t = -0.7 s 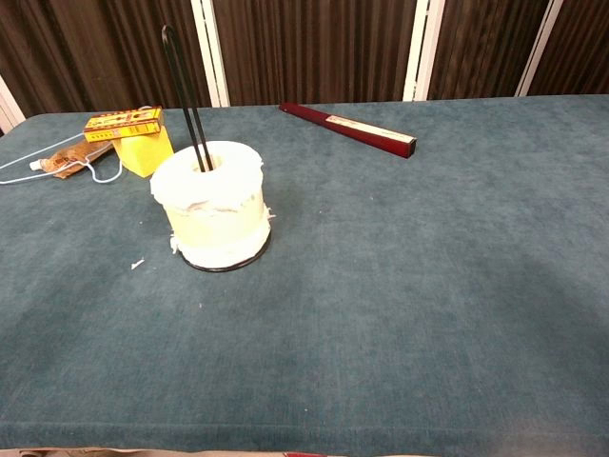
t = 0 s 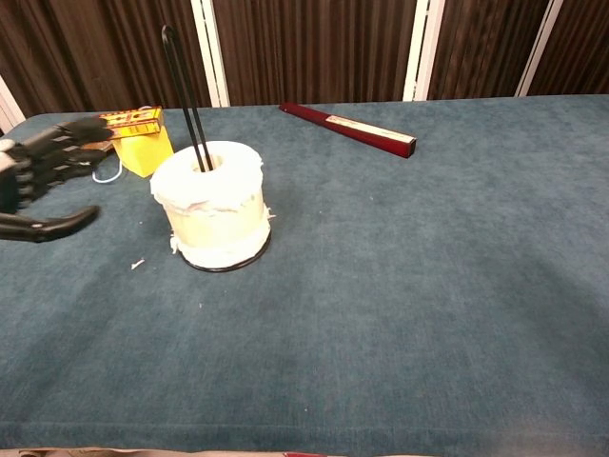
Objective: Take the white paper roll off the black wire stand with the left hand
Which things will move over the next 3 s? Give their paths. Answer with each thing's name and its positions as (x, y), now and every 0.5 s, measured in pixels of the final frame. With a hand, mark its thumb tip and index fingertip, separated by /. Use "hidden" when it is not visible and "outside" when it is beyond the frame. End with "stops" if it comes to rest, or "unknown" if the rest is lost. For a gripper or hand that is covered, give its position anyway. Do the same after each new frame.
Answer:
white paper roll: (213, 204) (214, 204) (215, 164) hidden hidden (59, 135) (108, 215)
black wire stand: (208, 166) (208, 166) (218, 158) (238, 150) (255, 146) stops
left robot hand: (98, 209)/(111, 130) (199, 204)/(196, 143) (210, 163)/(200, 104) outside outside outside (100, 226)/(99, 156)

